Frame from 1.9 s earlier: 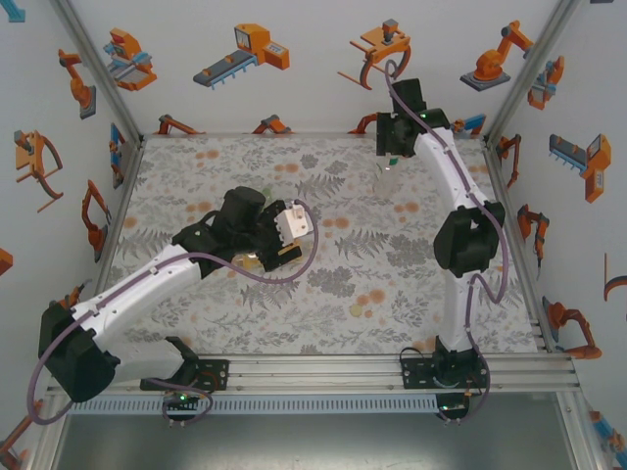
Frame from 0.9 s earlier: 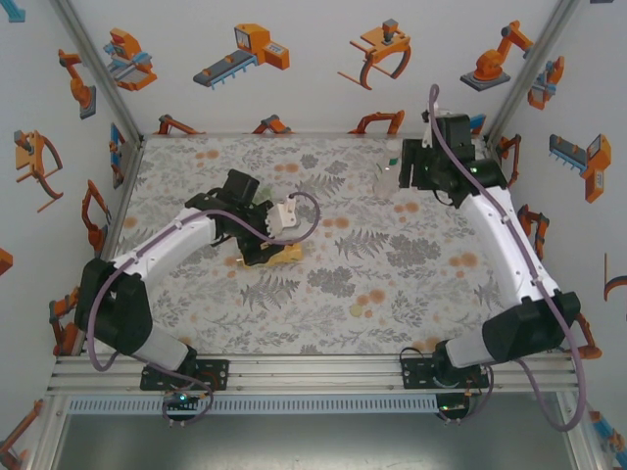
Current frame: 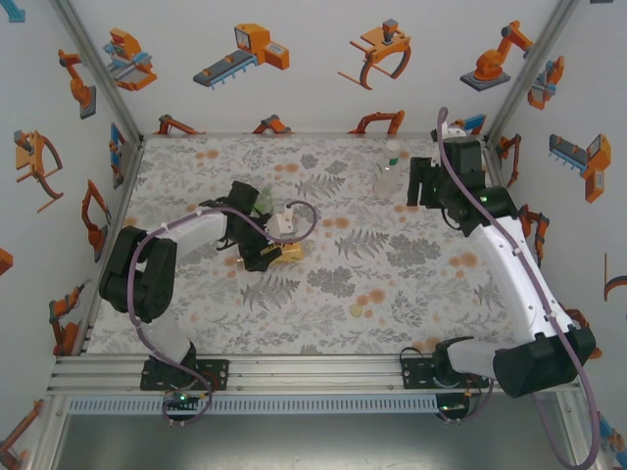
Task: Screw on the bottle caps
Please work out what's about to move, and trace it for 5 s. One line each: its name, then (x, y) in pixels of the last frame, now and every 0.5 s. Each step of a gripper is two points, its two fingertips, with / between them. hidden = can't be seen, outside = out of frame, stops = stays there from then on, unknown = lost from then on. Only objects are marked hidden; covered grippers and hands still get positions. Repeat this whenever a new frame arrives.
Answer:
yellow-label bottle: (273, 255) (273, 255) (273, 250) (284, 228) (295, 206) (298, 175) (301, 171) (302, 171) (300, 174) (300, 178) (299, 181)
robot's left gripper: (275, 242)/(279, 262) (276, 243)/(280, 261) (277, 242)/(281, 257) (278, 240)/(282, 255) (286, 205)/(291, 221) (296, 173)/(301, 191) (305, 165)/(305, 184) (307, 167)/(306, 186) (317, 180)/(316, 205) (319, 187)/(318, 207) (317, 191)/(317, 211)
robot's right gripper: (413, 175)/(437, 176) (412, 179)/(436, 179) (411, 180)/(435, 180) (413, 181)/(437, 181) (396, 182)/(418, 181) (364, 178)/(377, 168) (323, 165)/(331, 143) (298, 153)/(301, 136) (294, 159)/(297, 145) (294, 162)/(297, 148) (305, 167)/(314, 141)

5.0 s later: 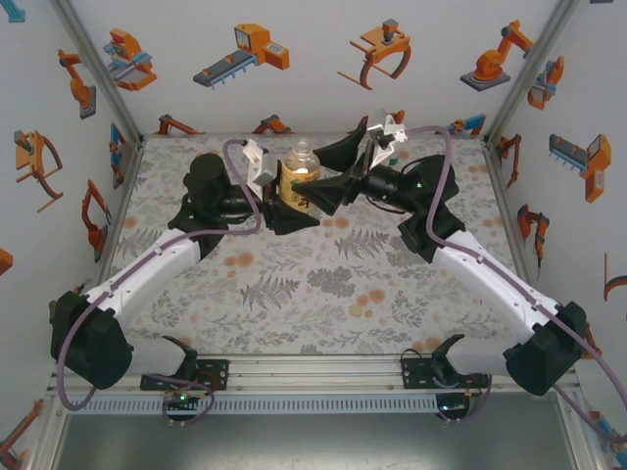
yellow-label bottle: (299, 181) (281, 179) (265, 176) (263, 178) (261, 179) (261, 179) (262, 179) (263, 179) (263, 179) (263, 179) (281, 207)
robot's left gripper: (317, 191)/(317, 211) (292, 187)/(297, 206) (270, 188)/(279, 202) (263, 190)/(274, 204) (262, 189)/(272, 204) (262, 188)/(273, 203) (263, 188)/(273, 203) (263, 189)/(274, 203) (264, 189)/(274, 204) (265, 190)/(275, 204) (280, 211)/(287, 228)
robot's right gripper: (305, 167)/(313, 141) (328, 176)/(345, 157) (339, 219)/(358, 212) (346, 276)/(364, 272) (345, 290)/(363, 289) (347, 296)/(362, 295) (347, 296)/(361, 295) (347, 296)/(360, 295) (348, 295)/(361, 294) (349, 295)/(360, 294) (351, 282)/(362, 281)

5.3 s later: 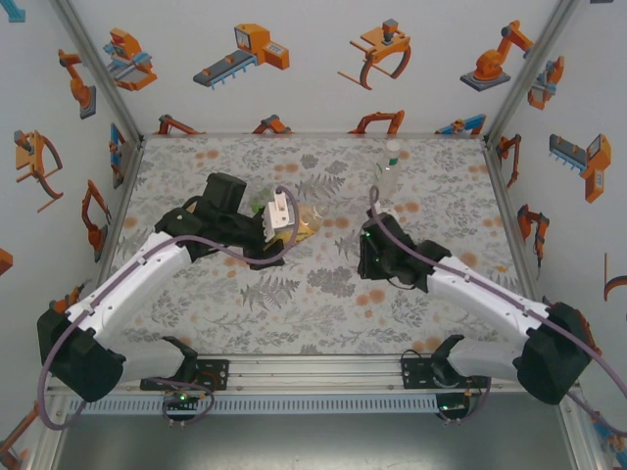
yellow-label bottle: (295, 227) (295, 250) (295, 256) (299, 259) (300, 263) (301, 266) (301, 267) (300, 268) (299, 269) (298, 270) (297, 264)
pale yellow bottle cap: hidden hidden (349, 252) (343, 253) (341, 258) (337, 260) (336, 263) (335, 265) (334, 267) (332, 268) (331, 260)
robot's left gripper: (291, 235)/(294, 254) (286, 253)/(287, 273) (291, 255)/(291, 276) (295, 260)/(294, 281) (296, 264)/(294, 285) (296, 266)/(294, 288) (295, 266)/(293, 288) (295, 267)/(293, 288) (294, 269)/(291, 290) (293, 270)/(291, 291) (286, 265)/(285, 286)
robot's right gripper: (359, 254)/(371, 254) (355, 238)/(364, 234) (345, 249)/(348, 235) (341, 261)/(339, 244) (338, 268)/(336, 251) (335, 271)/(331, 255) (335, 274)/(331, 258) (333, 276)/(329, 260) (331, 278)/(327, 262) (330, 278)/(326, 262) (324, 257)/(327, 244)

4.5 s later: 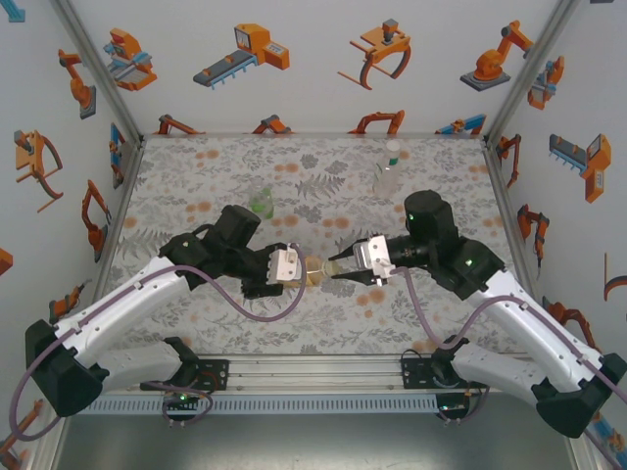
yellow-label bottle: (298, 270) (297, 264) (296, 257) (295, 253) (298, 250) (300, 254) (303, 262) (305, 266) (305, 266) (304, 265) (300, 259)
pale yellow bottle cap: (332, 268) (331, 260) (330, 252) (329, 247) (330, 243) (333, 247) (337, 255) (337, 261) (336, 262) (335, 261) (332, 253)
robot's left gripper: (293, 270)/(291, 291) (286, 265)/(285, 286) (285, 253)/(287, 274) (285, 254)/(287, 275) (288, 252)/(291, 272) (296, 253)/(297, 274) (301, 263)/(299, 285) (302, 266)/(299, 288) (301, 268)/(299, 290) (301, 268)/(298, 290) (294, 259)/(294, 280)
robot's right gripper: (330, 278)/(326, 262) (324, 256)/(327, 243) (337, 226)/(343, 230) (339, 226)/(345, 233) (335, 220)/(342, 224) (342, 219)/(359, 214) (345, 271)/(347, 238) (337, 274)/(334, 250) (333, 272)/(331, 251) (331, 271)/(329, 256) (324, 247)/(327, 235)

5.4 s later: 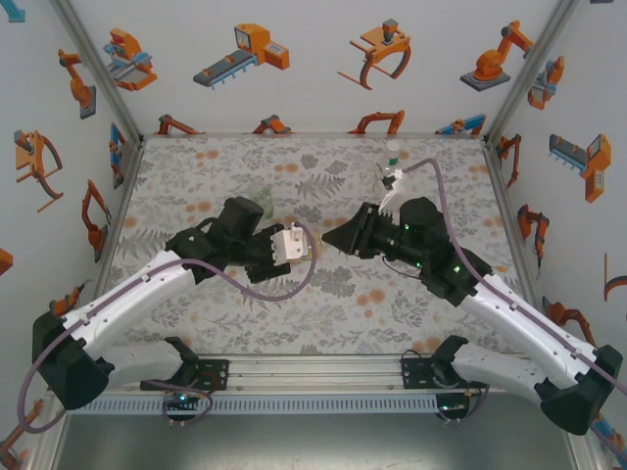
yellow-label bottle: (298, 248) (298, 247) (300, 248) (306, 255) (306, 257) (306, 259) (305, 260) (303, 259) (301, 257) (300, 248) (302, 249)
pale yellow bottle cap: (329, 241) (329, 240) (332, 242) (337, 247) (337, 250) (336, 252) (336, 254) (333, 253) (331, 250) (329, 241) (332, 242)
robot's left gripper: (290, 248)/(293, 268) (289, 248)/(292, 268) (297, 246)/(299, 267) (302, 252)/(303, 274) (303, 257)/(303, 280) (303, 259)/(303, 281) (304, 259)/(303, 281) (303, 259)/(302, 281) (296, 255)/(297, 277) (291, 247)/(295, 267) (296, 246)/(299, 267)
robot's right gripper: (333, 218)/(340, 220) (333, 217)/(340, 221) (337, 219)/(353, 215) (332, 258)/(336, 232) (332, 265)/(331, 240) (330, 264)/(329, 244) (330, 264)/(329, 244) (330, 262)/(329, 246) (324, 245)/(327, 232) (336, 220)/(342, 224) (335, 213)/(349, 218)

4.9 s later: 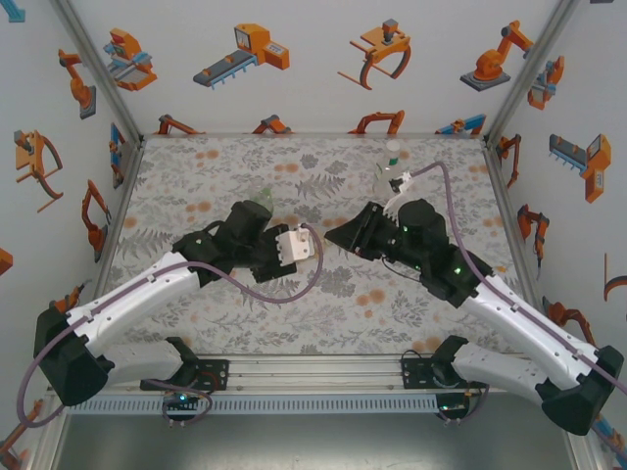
yellow-label bottle: (301, 247) (306, 258) (308, 262) (309, 265) (311, 267) (304, 258) (301, 249) (301, 249) (306, 262) (309, 271) (309, 271)
pale yellow bottle cap: (330, 240) (337, 252) (339, 257) (339, 260) (339, 262) (331, 253) (332, 242) (332, 242) (337, 257) (339, 268) (339, 268)
robot's left gripper: (294, 246)/(297, 266) (304, 258)/(304, 279) (307, 268)/(305, 289) (308, 269)/(305, 290) (308, 269)/(305, 290) (296, 259)/(296, 280) (291, 249)/(294, 269) (292, 247)/(295, 268) (303, 264)/(302, 285) (304, 274)/(301, 295) (305, 274)/(302, 295)
robot's right gripper: (337, 217)/(345, 221) (332, 235)/(346, 213) (335, 276)/(333, 250) (332, 271)/(331, 251) (332, 269)/(331, 253) (324, 247)/(328, 235) (339, 221)/(346, 224) (342, 218)/(348, 223) (334, 250)/(341, 229) (334, 278)/(332, 254) (336, 279)/(334, 258)

